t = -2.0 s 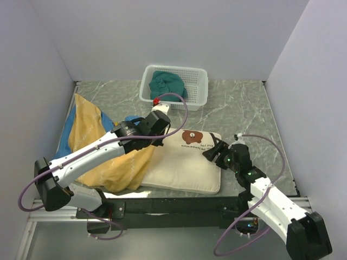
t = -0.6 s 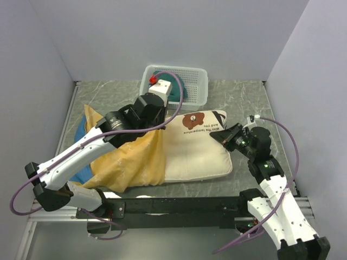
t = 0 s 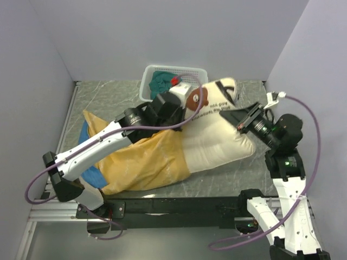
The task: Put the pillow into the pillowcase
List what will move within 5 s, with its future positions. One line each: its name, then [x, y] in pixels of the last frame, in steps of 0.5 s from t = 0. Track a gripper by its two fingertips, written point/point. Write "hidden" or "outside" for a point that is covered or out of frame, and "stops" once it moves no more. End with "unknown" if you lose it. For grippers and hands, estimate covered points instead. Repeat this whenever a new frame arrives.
cream pillow with bear print: [190, 134] [181, 137] [158, 146] [149, 135] [145, 137] [146, 136] [145, 142] [146, 143] [146, 141] [158, 127] [167, 114]
yellow and blue pillowcase: [133, 155] [140, 157] [136, 167] [163, 150] [174, 143] [187, 125] [189, 128] [191, 127] [192, 127] [188, 128] [189, 133]
robot's left gripper: [184, 121]/[184, 121] [183, 96]/[183, 96] [141, 144]/[141, 144] [144, 124]/[144, 124] [138, 141]/[138, 140] [128, 146]/[129, 145] [125, 154]/[126, 153] [125, 154]/[126, 154] [126, 151]/[126, 150] [137, 132]/[139, 131] [147, 116]/[156, 113]
robot's right gripper: [221, 111]/[221, 111] [233, 85]/[233, 86] [156, 137]/[157, 137] [118, 119]/[119, 118] [117, 136]/[118, 135] [109, 150]/[123, 142] [135, 123]/[150, 118] [187, 116]/[201, 116] [191, 114]/[192, 114] [176, 117]/[176, 117] [174, 110]/[174, 110]

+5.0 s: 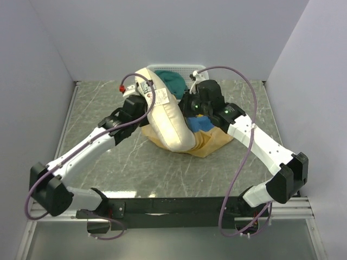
cream pillow with bear print: [168, 113] [168, 104] [180, 103] [180, 102] [171, 88] [174, 87] [165, 89] [161, 101] [175, 119] [173, 134] [171, 144]
yellow and blue pillowcase: [189, 134] [182, 143] [184, 148] [184, 148] [180, 131] [154, 129] [136, 119] [131, 126] [138, 140] [133, 150] [131, 155]
robot's left gripper: [147, 117]/[156, 114] [145, 99]/[159, 96] [142, 113]/[159, 113] [157, 123]/[158, 123] [152, 94]/[152, 94] [151, 82]/[151, 82] [114, 56]/[114, 56] [128, 73]/[128, 73] [142, 85]/[142, 85] [139, 113]/[139, 113] [142, 122]/[142, 122]
robot's right gripper: [173, 110]/[173, 110] [170, 95]/[170, 95] [181, 96]/[181, 96] [184, 95]/[184, 95] [189, 79]/[189, 79] [185, 81]/[185, 81] [178, 98]/[178, 98] [171, 121]/[171, 121] [189, 134]/[189, 134] [214, 140]/[223, 147] [219, 115]/[229, 125]

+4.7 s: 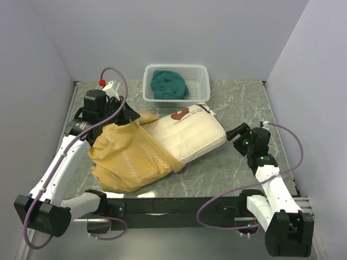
cream pillow with bear print: [172, 139] [170, 146] [165, 152] [166, 160] [173, 152] [168, 154] [161, 154] [154, 153] [152, 153] [152, 147] [155, 150]
yellow and blue pillowcase: [132, 154] [129, 156] [125, 154] [136, 158] [151, 143] [146, 146] [139, 142] [133, 141] [131, 145] [136, 145] [144, 150]
robot's left gripper: [139, 115]/[139, 115] [143, 123]/[143, 123] [163, 127]/[163, 127] [187, 134]/[187, 134] [204, 122]/[209, 124] [162, 139]/[180, 143] [155, 188]/[171, 196] [156, 191]/[157, 191] [164, 188]/[164, 188] [186, 142]/[186, 142] [197, 158]/[197, 159]
robot's right gripper: [225, 133]/[235, 143] [208, 123]/[219, 131] [196, 143]/[197, 143] [198, 157]/[198, 157] [207, 146]/[208, 146] [204, 154]/[206, 156] [193, 158]/[205, 163] [187, 161]/[196, 165] [184, 164]/[184, 164] [180, 139]/[180, 139] [177, 144]/[178, 144]

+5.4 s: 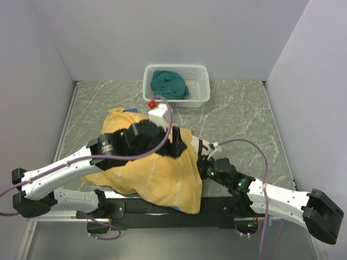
yellow and blue pillowcase: [147, 161] [144, 162] [144, 162] [144, 162] [143, 162] [144, 155] [140, 146] [143, 150] [155, 161] [153, 154] [151, 148]
robot's left gripper: [170, 140]/[187, 146] [178, 133]/[192, 139] [187, 133]/[189, 134] [185, 135]/[193, 139] [187, 141]/[188, 141] [211, 119]/[211, 119] [219, 120]/[219, 120] [195, 127]/[213, 134] [161, 124]/[177, 124] [151, 133]/[157, 131] [135, 123]/[139, 118]
robot's right gripper: [185, 168]/[186, 168] [185, 169]/[186, 169] [186, 169]/[187, 169] [187, 170]/[188, 170] [187, 170]/[188, 170] [177, 162]/[178, 161] [164, 151]/[165, 151] [167, 149]/[171, 150] [186, 168]/[193, 171] [188, 160]/[197, 165] [192, 156]/[202, 161]

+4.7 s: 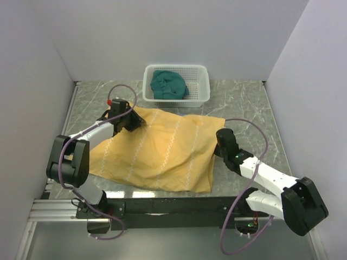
robot's left gripper: [140, 125]/[144, 121] [135, 123]/[140, 117] [135, 123]/[141, 116] [134, 123]/[141, 116] [136, 124]/[146, 116] [140, 131]/[151, 124] [141, 132]/[154, 125] [129, 117]/[140, 110] [118, 107]/[127, 99] [108, 111]/[118, 103] [109, 105]/[109, 105]
robot's right gripper: [186, 145]/[196, 150] [200, 159]/[210, 166] [211, 165]/[219, 172] [211, 139]/[222, 147] [208, 129]/[215, 136] [221, 118]/[221, 118] [228, 117]/[232, 120] [209, 126]/[220, 131] [204, 172]/[214, 176] [200, 188]/[210, 191] [207, 190]/[207, 190]

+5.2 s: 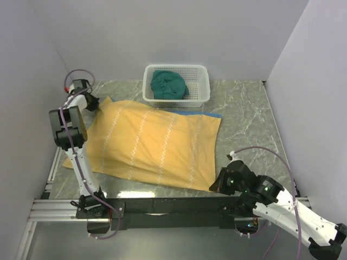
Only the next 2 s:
robot's left gripper: [97, 106]/[97, 106] [86, 107]/[92, 96] [104, 80]/[116, 67] [141, 130]/[158, 127] [134, 144]/[151, 140]
robot's right gripper: [210, 189]/[210, 189] [204, 192]/[215, 196] [195, 160]/[212, 163] [198, 145]/[215, 148] [197, 146]/[213, 149]

